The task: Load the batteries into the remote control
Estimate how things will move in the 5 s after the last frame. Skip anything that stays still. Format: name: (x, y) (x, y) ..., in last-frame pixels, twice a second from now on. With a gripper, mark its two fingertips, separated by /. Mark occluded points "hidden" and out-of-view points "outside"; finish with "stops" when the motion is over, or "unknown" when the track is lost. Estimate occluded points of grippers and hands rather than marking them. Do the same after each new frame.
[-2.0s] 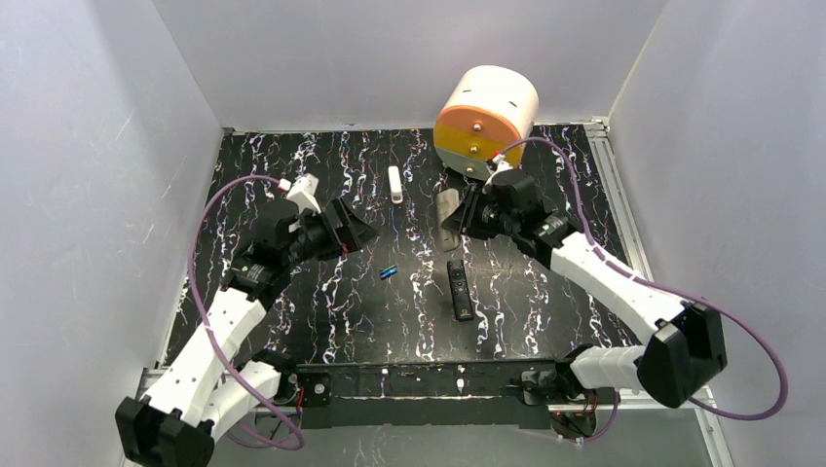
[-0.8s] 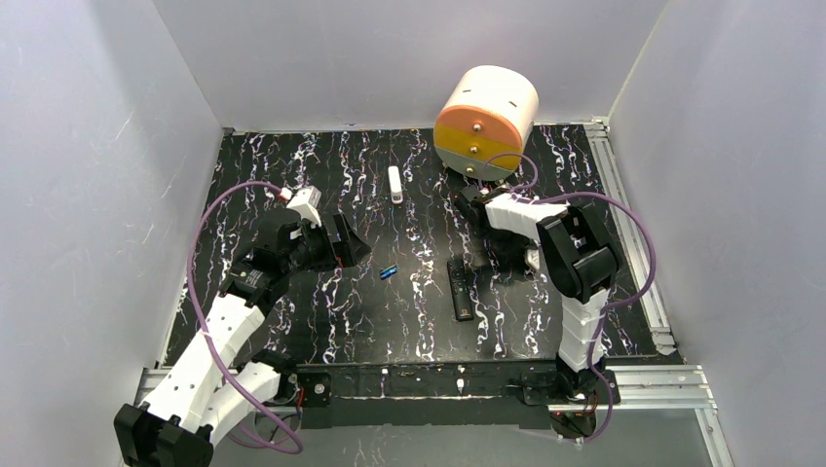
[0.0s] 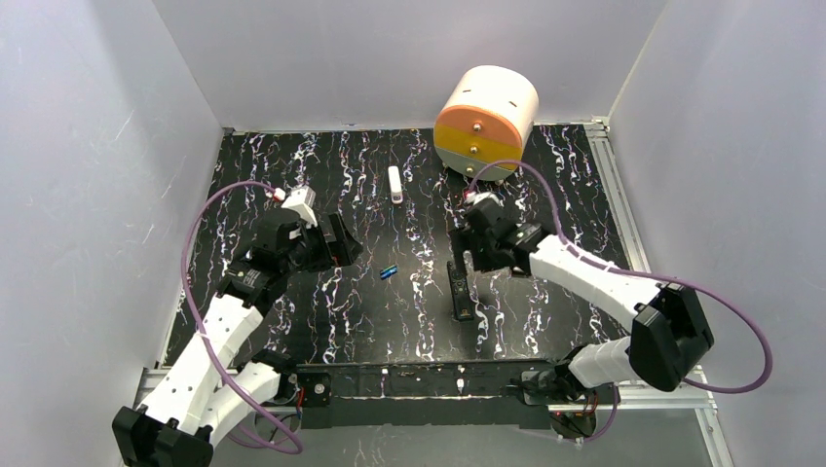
black remote control: (461, 289) (461, 289) (461, 289) (452, 284) (404, 255) (387, 242) (380, 238) (369, 240) (361, 240) (362, 234) (372, 225)
robot's left gripper: (331, 253)/(362, 246) (327, 253)/(358, 242) (330, 252)/(360, 240) (337, 251)/(366, 239) (360, 249)/(383, 238) (383, 227)/(393, 215) (387, 218)/(390, 213) (366, 215)/(373, 208) (360, 221)/(368, 214) (360, 224)/(378, 213) (368, 208)/(377, 206)
robot's right gripper: (459, 268)/(495, 261) (442, 307)/(471, 298) (447, 307)/(469, 302) (446, 297)/(461, 294) (402, 266)/(413, 267) (383, 247)/(386, 248) (385, 246)/(384, 249) (366, 243)/(385, 231) (362, 252)/(373, 246) (373, 238)/(376, 237) (382, 233)/(381, 232)

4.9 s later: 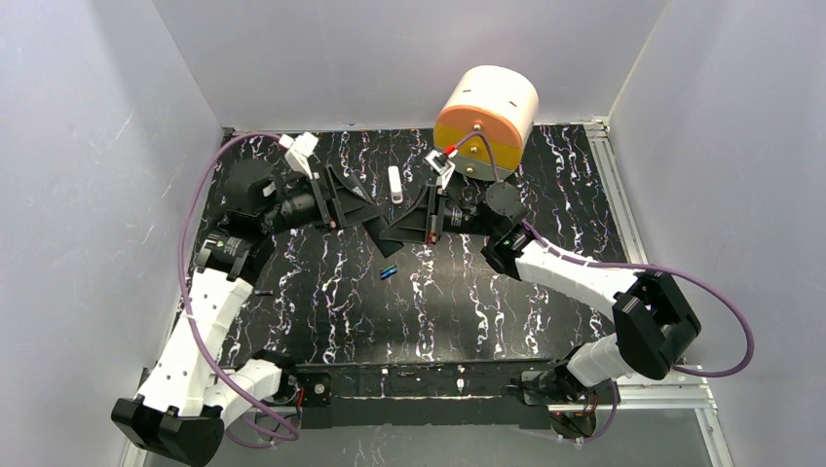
black remote control: (372, 226) (373, 223) (377, 224) (381, 218) (385, 211) (388, 215) (385, 208) (385, 208) (382, 208) (374, 207) (371, 206)
black battery cover: (388, 245) (393, 248) (397, 246) (403, 236) (411, 225) (414, 229) (412, 222) (412, 223) (408, 221) (402, 217) (404, 214)
robot's left gripper: (370, 212)/(381, 209) (372, 213)/(375, 212) (376, 216)/(377, 216) (373, 200)/(374, 199) (370, 196)/(371, 194) (372, 201)/(373, 199) (366, 194)/(367, 192) stops
robot's right gripper: (380, 233)/(380, 232) (387, 237)/(385, 236) (386, 239)/(384, 238) (384, 211)/(385, 219) (383, 201)/(381, 207) (393, 211)/(391, 213) (390, 199)/(389, 205) (394, 206)/(400, 221) (399, 212)/(402, 217) stops

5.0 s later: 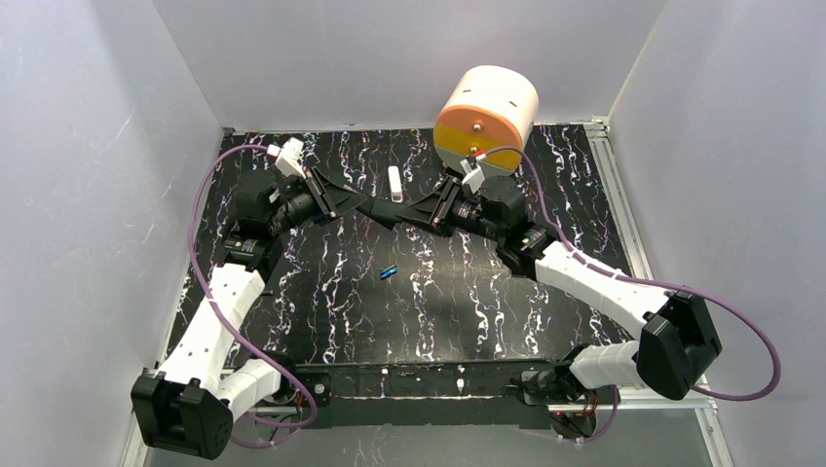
black remote control: (370, 206) (365, 220) (365, 232) (368, 241) (372, 247) (376, 249) (376, 247) (373, 235) (367, 229) (352, 238) (317, 261)
black battery cover: (404, 214) (412, 219) (447, 265) (450, 273) stops
robot's left gripper: (364, 198)/(366, 198) (363, 217)/(365, 216) (365, 226)/(367, 226) (368, 236)/(369, 236) (373, 238)/(374, 239) (376, 245)/(376, 246) (376, 238)/(376, 239) (371, 211)/(373, 212) (373, 205)/(373, 205) (347, 219)/(349, 219) (312, 241)/(315, 240)
robot's right gripper: (400, 210)/(402, 213) (423, 204)/(425, 207) (454, 262)/(458, 265) (462, 275)/(479, 286) (420, 249)/(441, 243) (400, 271)/(402, 256) (389, 262)/(389, 259) (385, 247)/(385, 246) (383, 244)/(383, 243) (390, 241)/(403, 236) (387, 266)/(398, 250)

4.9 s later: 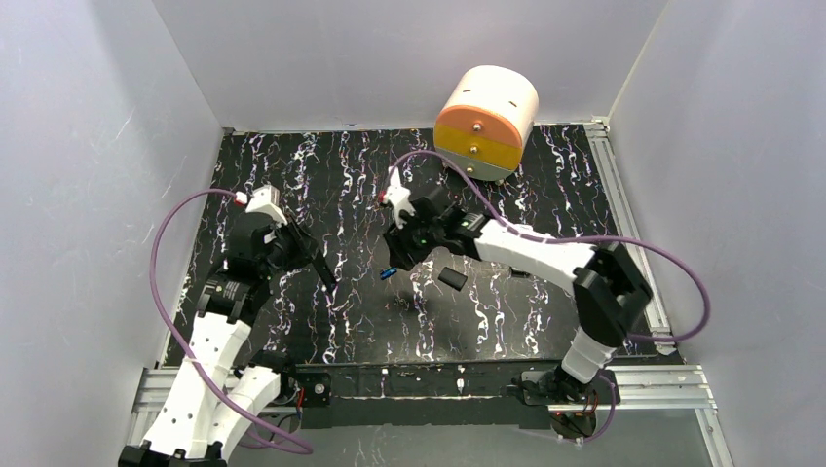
black remote control: (319, 261) (307, 261) (301, 264) (296, 266) (294, 266) (293, 266) (293, 266) (293, 266) (294, 265) (305, 259) (350, 252)
robot's left gripper: (315, 242)/(317, 241) (306, 244)/(309, 243) (296, 246)/(299, 245) (290, 248)/(293, 247) (287, 248)/(290, 247) (287, 248)/(289, 247) (287, 248)/(289, 247) (287, 248)/(290, 247) (287, 248)/(290, 247) (303, 242)/(305, 240) (358, 236)/(360, 235)
robot's right gripper: (390, 264)/(402, 250) (386, 289)/(388, 273) (390, 291)/(391, 276) (387, 288)/(388, 273) (382, 284)/(383, 268) (382, 280)/(383, 269) (386, 279)/(387, 269) (393, 279)/(393, 274) (393, 279)/(393, 279) (402, 269)/(402, 269) (409, 221)/(409, 221)

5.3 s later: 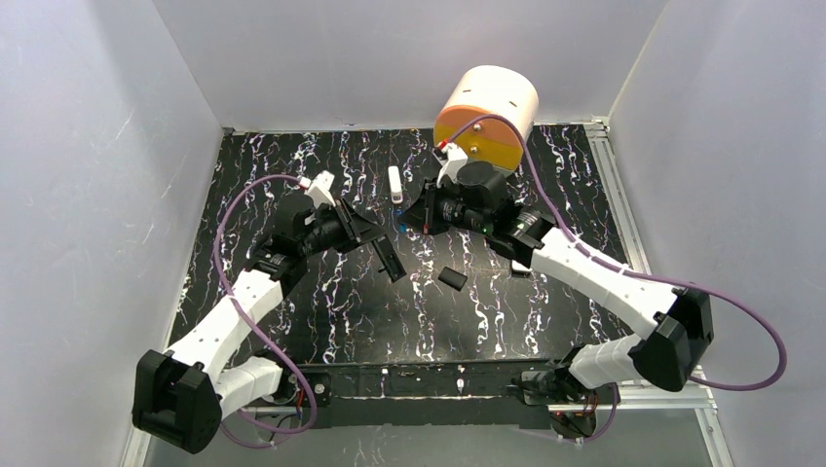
black remote control: (381, 248) (394, 240) (396, 235) (395, 230) (395, 226) (395, 224) (396, 223) (395, 223) (394, 215) (393, 201) (392, 199)
blue battery: (400, 222) (405, 234) (406, 237) (405, 238) (404, 238) (404, 238) (404, 236) (405, 240) (405, 233) (405, 217) (405, 216)
robot's left gripper: (383, 230)/(385, 229) (396, 219)/(397, 218) (400, 212)/(401, 212) (398, 209)/(399, 208) (397, 206)/(398, 205) (396, 204)/(396, 202) (396, 203)/(396, 202) (395, 202)/(395, 201) (393, 197)/(393, 195) (390, 180)/(390, 179) (389, 179)/(390, 178)
robot's right gripper: (401, 217)/(401, 217) (407, 230)/(408, 230) (403, 235)/(404, 235) (403, 235)/(404, 235) (401, 234)/(403, 233) (399, 234)/(404, 231) (398, 234)/(407, 229) (399, 229)/(412, 221) (415, 199)/(444, 196) (413, 196)/(429, 214) (390, 194)/(400, 215)

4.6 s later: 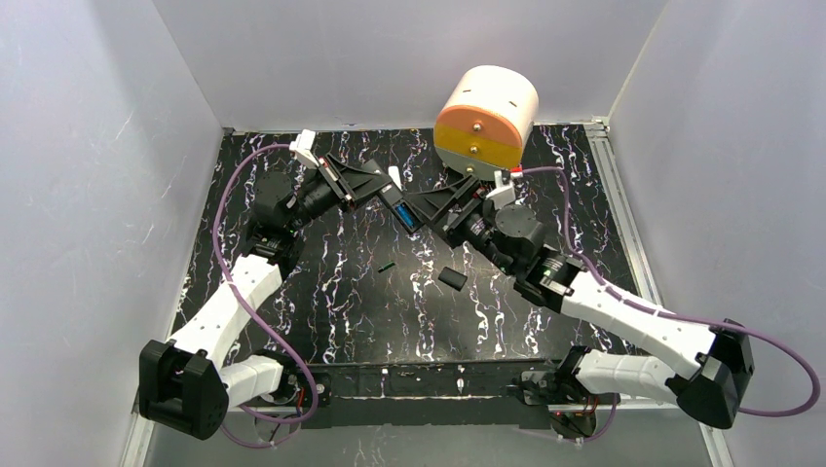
black remote control: (392, 199) (392, 199) (393, 198) (393, 198) (393, 199) (393, 201) (388, 203) (366, 215) (334, 245) (322, 257) (321, 258)
blue battery: (405, 215) (405, 216) (406, 217) (406, 217) (404, 217) (405, 220) (400, 222) (380, 233) (345, 262) (332, 275) (331, 276)
robot's left gripper: (389, 179)/(389, 178) (389, 179)/(390, 178) (389, 179)/(390, 178) (389, 178)/(389, 177) (389, 180)/(390, 179) (390, 182)/(390, 181) (390, 182)/(390, 181) (363, 202)/(364, 201) (323, 234)/(326, 233) (321, 239)/(323, 239) (323, 240)/(325, 240)
robot's right gripper: (409, 195)/(422, 214) (390, 194)/(399, 213) (394, 199)/(400, 211) (395, 201)/(399, 209) (396, 190)/(403, 208) (402, 204)/(405, 209) (402, 207)/(405, 210) (420, 191)/(440, 197) (403, 243)/(426, 246) (383, 246)/(407, 249) (386, 252)/(405, 257)

